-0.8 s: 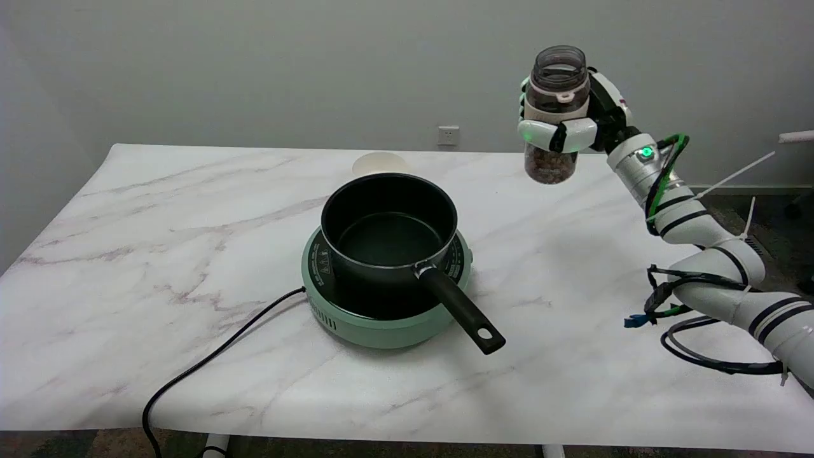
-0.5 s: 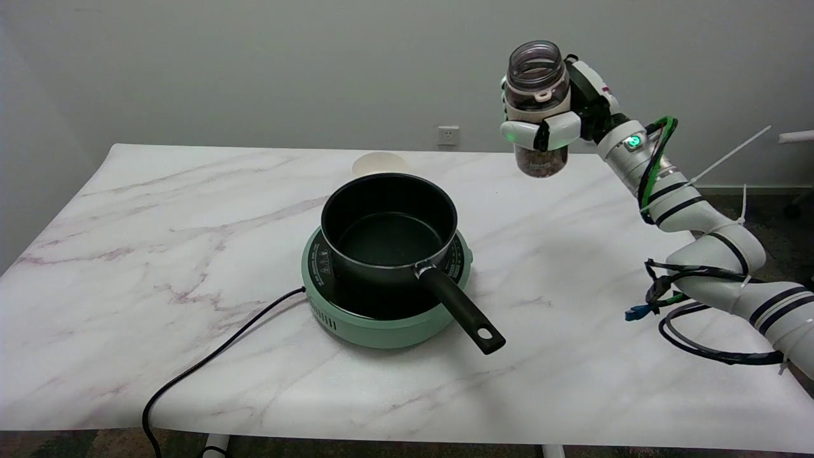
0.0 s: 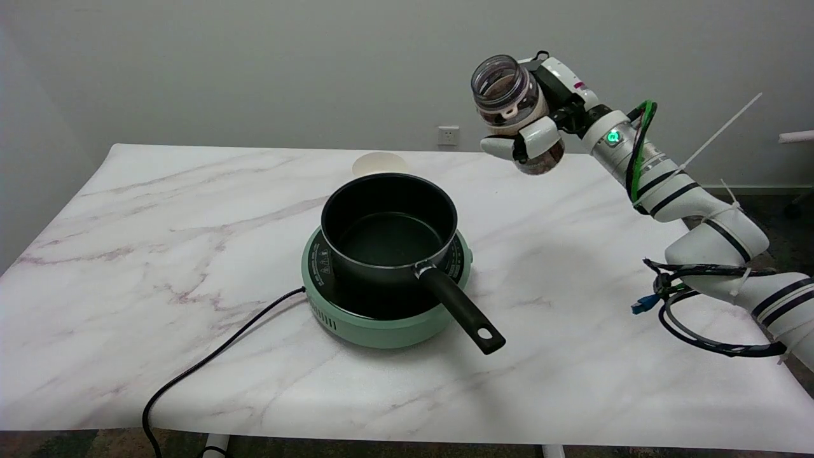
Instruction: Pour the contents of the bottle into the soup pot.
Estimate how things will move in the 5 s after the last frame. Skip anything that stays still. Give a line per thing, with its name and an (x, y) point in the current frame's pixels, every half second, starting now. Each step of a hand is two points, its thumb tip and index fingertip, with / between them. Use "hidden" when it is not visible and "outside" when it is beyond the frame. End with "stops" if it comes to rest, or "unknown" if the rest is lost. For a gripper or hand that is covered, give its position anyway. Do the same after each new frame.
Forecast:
clear bottle with pink collar: (519, 114) (504, 116) (485, 129) (469, 142) (466, 149) (471, 147) (474, 140) (474, 131) (474, 126) stops
small brown nuts: (541, 154) (537, 145) (523, 148) (511, 150) hidden hidden hidden (446, 155) (435, 176) (435, 181) (434, 184)
white five-fingered robot hand: (482, 145)/(496, 88) (469, 151)/(482, 80) (456, 169)/(454, 98) (445, 186)/(430, 115) (447, 197)/(427, 128) (453, 196)/(425, 131) (458, 191)/(424, 130) (463, 182)/(421, 126) (466, 177)/(421, 125) stops

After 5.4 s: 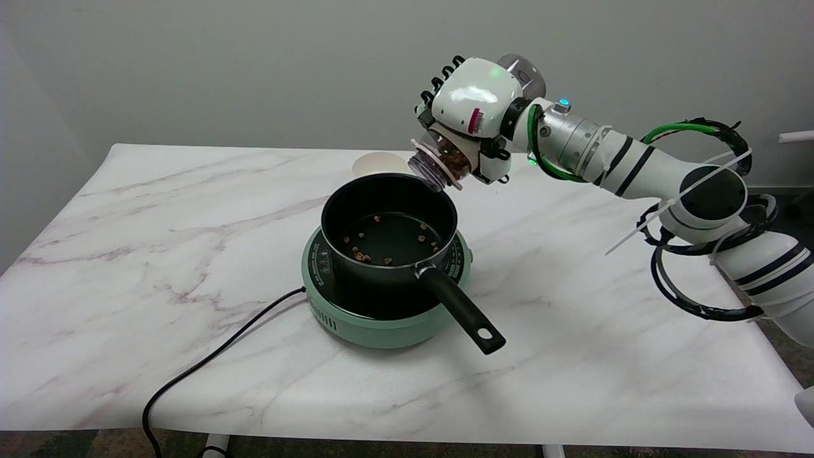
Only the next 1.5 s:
small brown nuts: (434, 186) (434, 185) (406, 224) (385, 242)

